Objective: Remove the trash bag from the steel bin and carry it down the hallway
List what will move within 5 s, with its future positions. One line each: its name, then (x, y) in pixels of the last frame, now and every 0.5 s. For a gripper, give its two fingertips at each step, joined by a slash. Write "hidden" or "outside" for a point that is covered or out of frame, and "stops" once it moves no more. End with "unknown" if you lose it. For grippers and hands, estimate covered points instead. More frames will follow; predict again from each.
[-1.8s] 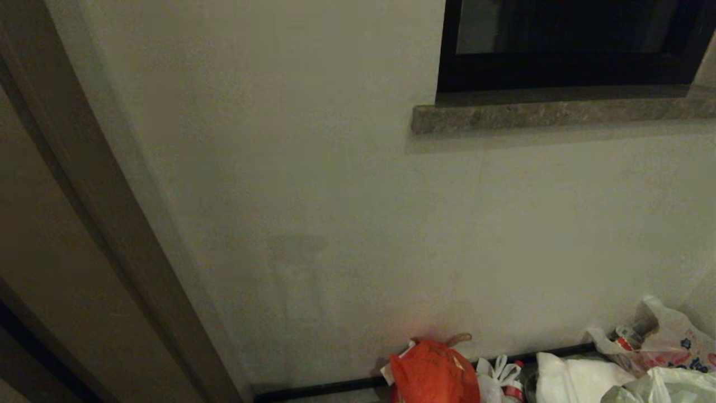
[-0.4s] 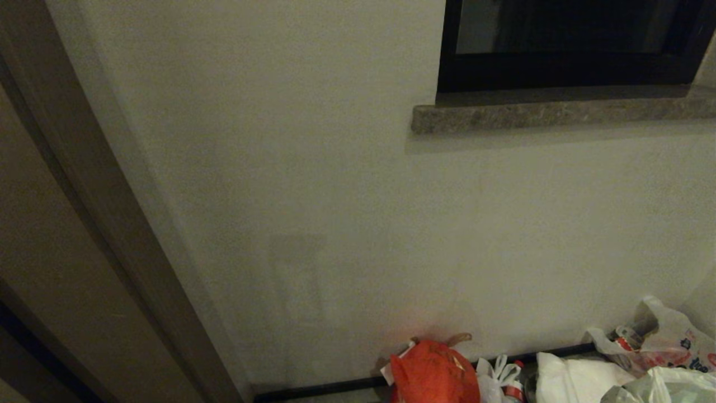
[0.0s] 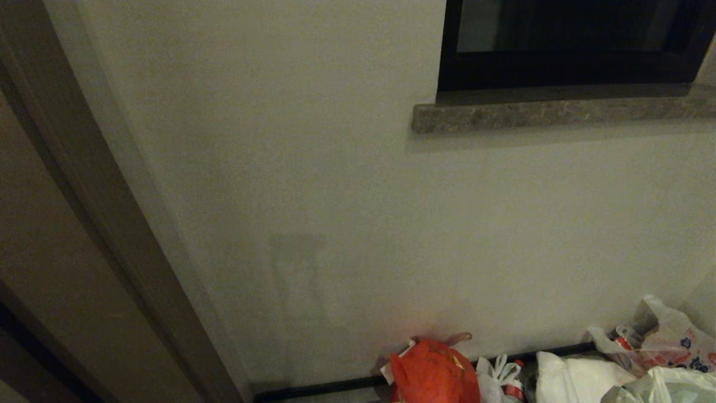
white plastic trash bag with green print: (667, 390) (667, 390) (667, 390) (667, 390) (667, 388) (670, 379) (640, 350) (595, 321) (546, 360) (540, 356) (538, 354)
robot's right gripper: outside outside outside outside outside outside (715, 318)/outside (597, 301)/(612, 294) (578, 300)/(619, 283) outside outside

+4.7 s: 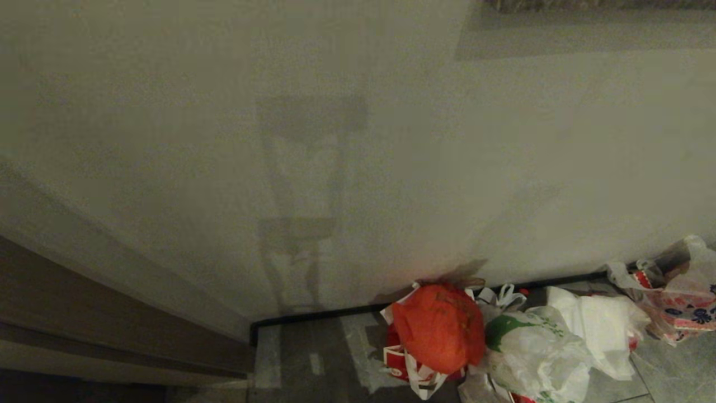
white plastic trash bag with green print: (538, 355) (538, 354) (538, 353) (538, 353) (538, 353) (538, 353) (538, 353) (536, 356) (533, 366) (530, 378) (528, 386)

